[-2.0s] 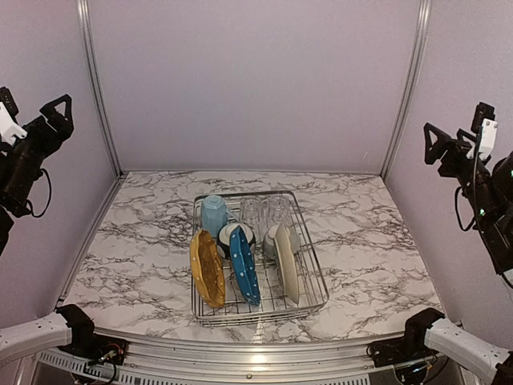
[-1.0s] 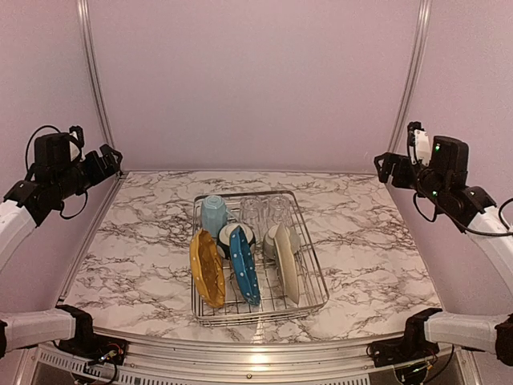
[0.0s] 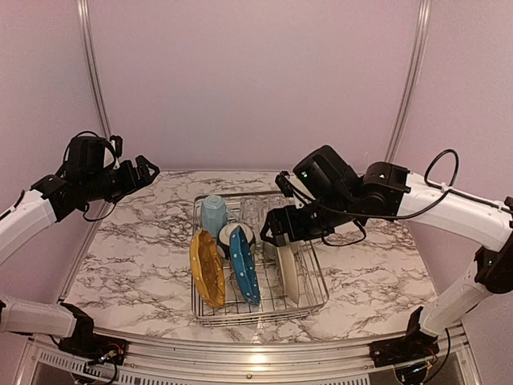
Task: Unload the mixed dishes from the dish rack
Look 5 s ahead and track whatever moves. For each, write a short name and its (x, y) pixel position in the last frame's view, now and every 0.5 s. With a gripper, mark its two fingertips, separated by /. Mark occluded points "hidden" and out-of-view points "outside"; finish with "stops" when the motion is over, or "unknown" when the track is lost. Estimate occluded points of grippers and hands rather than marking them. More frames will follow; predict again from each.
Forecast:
cream plate: (286, 262) (286, 262) (286, 261) (287, 260) (298, 238) (310, 223) (312, 204) (354, 166) (369, 196) (363, 205) (361, 202)
robot's left gripper: (133, 184)/(158, 170) (131, 183)/(156, 170) (129, 187)/(155, 174) (128, 189)/(154, 176) (128, 188)/(154, 175) (133, 189)/(158, 177) (129, 157)/(156, 146) (130, 177)/(156, 166) (132, 183)/(158, 172) (125, 192)/(154, 179) (126, 197)/(153, 183)
robot's right gripper: (262, 236)/(293, 232) (269, 257)/(291, 254) (276, 260)/(282, 259) (272, 259)/(276, 258) (297, 227)/(300, 227) (321, 218)/(322, 219) (315, 203)/(316, 203) (354, 158)/(357, 159) (354, 190)/(356, 189) (350, 207)/(352, 206) (347, 205)/(349, 203)

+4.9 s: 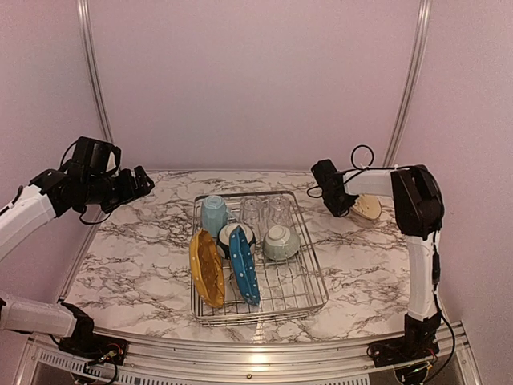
robot's left gripper: (125, 198)/(153, 184) (124, 198)/(151, 184) (120, 196)/(146, 181) (120, 198)/(146, 183) (122, 203)/(148, 189) (124, 206)/(150, 191) (127, 212)/(152, 196) (125, 210)/(149, 194) (124, 210)/(149, 194) (124, 213)/(149, 197) (125, 214)/(150, 198)
robot's right gripper: (348, 204)/(350, 203) (347, 206)/(348, 204) (338, 207)/(351, 196) (329, 199)/(352, 193) (329, 200)/(355, 201) (303, 193)/(327, 198) (255, 226)/(275, 228) (221, 261)/(238, 258) (229, 266)/(240, 263) (235, 261)/(237, 261) (234, 261)/(236, 261)

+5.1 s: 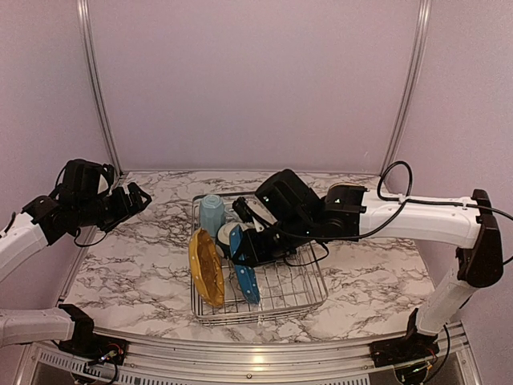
blue polka-dot plate: (244, 264) (245, 262) (250, 254) (251, 248) (256, 239) (271, 216) (310, 180) (349, 173) (359, 188) (364, 192) (360, 196)
robot's right gripper: (234, 261)/(235, 260) (238, 254)/(239, 254) (247, 239)/(248, 239) (250, 229)/(251, 229) (260, 212)/(260, 213) (275, 188)/(275, 189) (321, 139)/(321, 140) (353, 153)/(353, 153) (354, 161)/(354, 162) (350, 173)/(351, 173) (338, 189)/(339, 189)

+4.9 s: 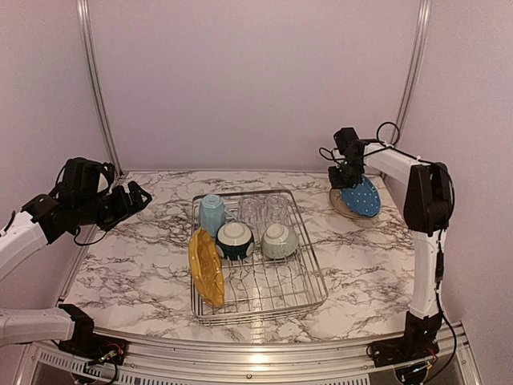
robot's right gripper: (339, 187)/(340, 187) (337, 195)/(337, 195) (335, 200)/(338, 199) (335, 191)/(349, 186) (335, 182)/(356, 181) (318, 177)/(335, 184) (216, 221)/(233, 225) (182, 258)/(199, 254) (187, 265)/(196, 263) (189, 261)/(191, 261) (191, 260)/(192, 260)

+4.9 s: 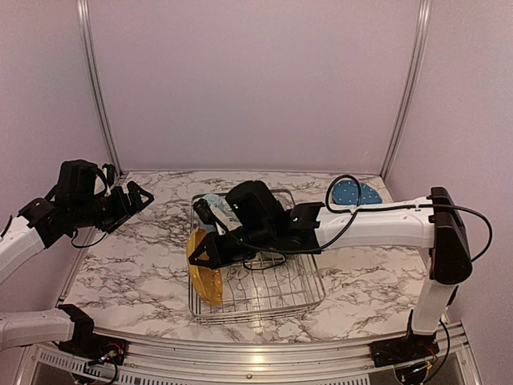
yellow polka-dot plate: (204, 266) (206, 265) (206, 259) (205, 245) (208, 226) (272, 169) (327, 147) (350, 173) (361, 189) (364, 189) (361, 193)
robot's right gripper: (191, 260)/(191, 260) (196, 259)/(197, 259) (199, 250)/(199, 250) (203, 228)/(203, 228) (212, 202)/(212, 202) (264, 143)/(264, 143) (347, 122)/(347, 122) (352, 155)/(353, 155) (353, 168)/(353, 168) (353, 169)/(353, 169) (343, 180)/(343, 180)

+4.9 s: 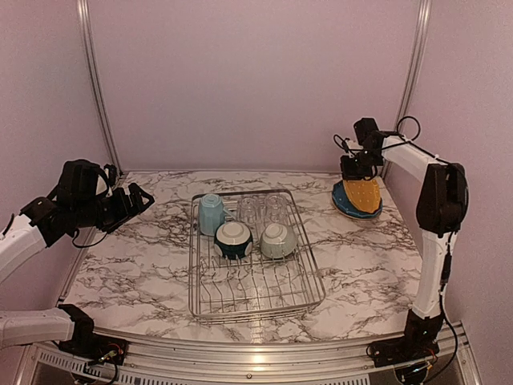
pale green bowl: (278, 241) (278, 241) (278, 241) (278, 241) (278, 241) (278, 241) (278, 241) (278, 241) (278, 239) (280, 231) (269, 226)
robot's left gripper: (129, 215)/(153, 200) (126, 215)/(150, 199) (122, 216)/(145, 200) (120, 214)/(144, 198) (124, 216)/(148, 200) (126, 215)/(150, 199) (130, 214)/(153, 198) (130, 214)/(153, 198) (130, 215)/(153, 198) (131, 216)/(154, 199) (160, 214)/(180, 196)
robot's right gripper: (344, 179)/(344, 179) (340, 189)/(340, 189) (337, 195)/(340, 194) (334, 192)/(348, 190) (288, 178)/(311, 171) (253, 227)/(276, 210) (264, 241)/(285, 223) (265, 239)/(281, 225) (266, 234)/(278, 225) (270, 221)/(284, 214) (273, 208)/(284, 210)

